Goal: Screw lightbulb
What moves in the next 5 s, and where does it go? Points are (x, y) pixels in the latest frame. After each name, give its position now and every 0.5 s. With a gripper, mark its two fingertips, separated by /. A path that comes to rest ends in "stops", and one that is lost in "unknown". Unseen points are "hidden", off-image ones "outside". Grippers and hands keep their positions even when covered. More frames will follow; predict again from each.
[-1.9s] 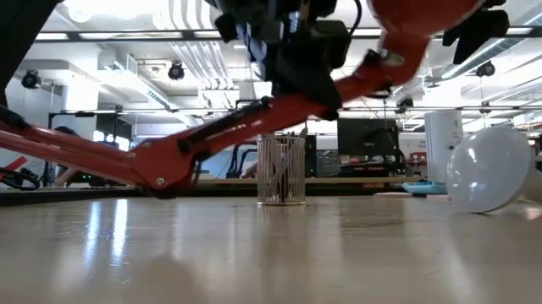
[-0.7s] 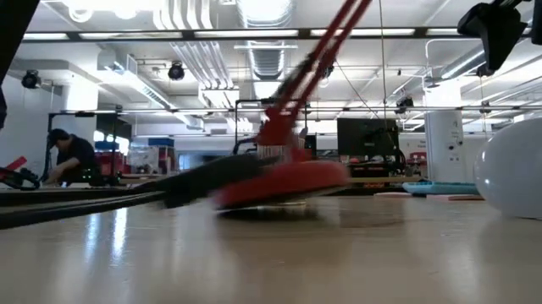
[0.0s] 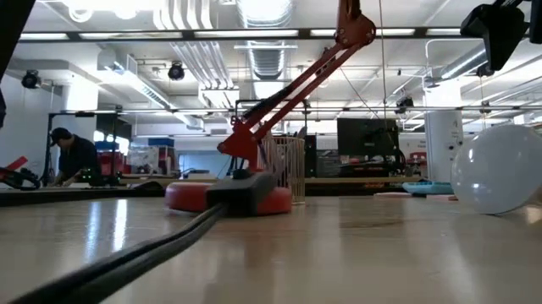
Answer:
red desk lamp: (275, 122) (303, 119) (303, 119) (295, 120) (292, 120) (292, 120) (293, 120) (296, 120) (298, 120) (295, 120) (299, 115)
white lightbulb: (503, 171) (493, 173) (490, 173) (489, 174) (489, 174) (491, 173) (497, 172) (510, 169) (520, 169) (511, 169) (498, 171)
robot's left gripper: outside outside outside outside outside outside (247, 28)/(251, 8) (216, 135)/(217, 125) (238, 187)/(242, 183) (248, 211)/(251, 209) (249, 211)/(252, 210)
robot's right gripper: (539, 41)/(497, 68) (540, 39)/(497, 67) outside/(449, 27) outside outside outside outside outside outside outside outside

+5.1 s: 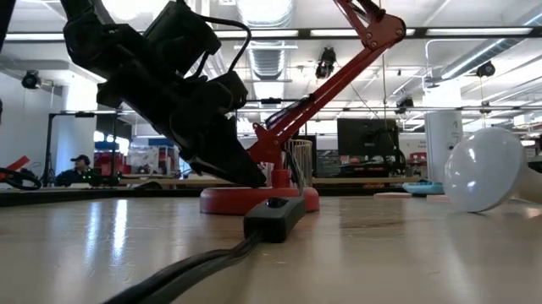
white lightbulb: (495, 171) (491, 173) (492, 173) (500, 171) (509, 169) (508, 169) (506, 170) (495, 172) (492, 173) (496, 172) (504, 170)
robot's left gripper: (249, 211)/(252, 210) (250, 210)/(254, 208) (251, 209)/(256, 207) (253, 204)/(257, 202) (231, 175)/(233, 165) (214, 77)/(216, 53) (194, 5)/outside outside (188, 18)/outside (166, 42)/(157, 23) (155, 30)/(147, 15)
robot's right gripper: outside (272, 13)/(272, 16) outside/(295, 9) outside outside outside outside outside (455, 15)/(455, 15) (448, 35)/(448, 35) (440, 58)/(440, 58)

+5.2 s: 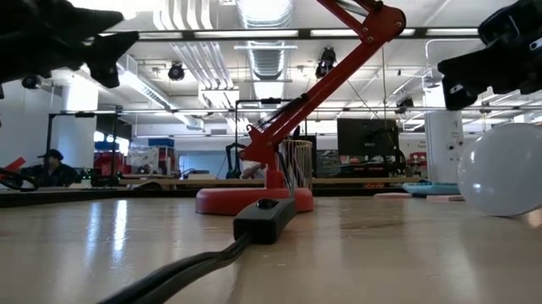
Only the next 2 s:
white lightbulb: (508, 170) (515, 170) (508, 170) (501, 171) (495, 172)
robot's left gripper: (148, 36)/(138, 21) (139, 71)/(124, 59) (142, 98)/(130, 87) (142, 120)/(130, 112) (140, 139)/(128, 132)
robot's right gripper: (440, 66)/(439, 66) (438, 78)/(437, 78) stops

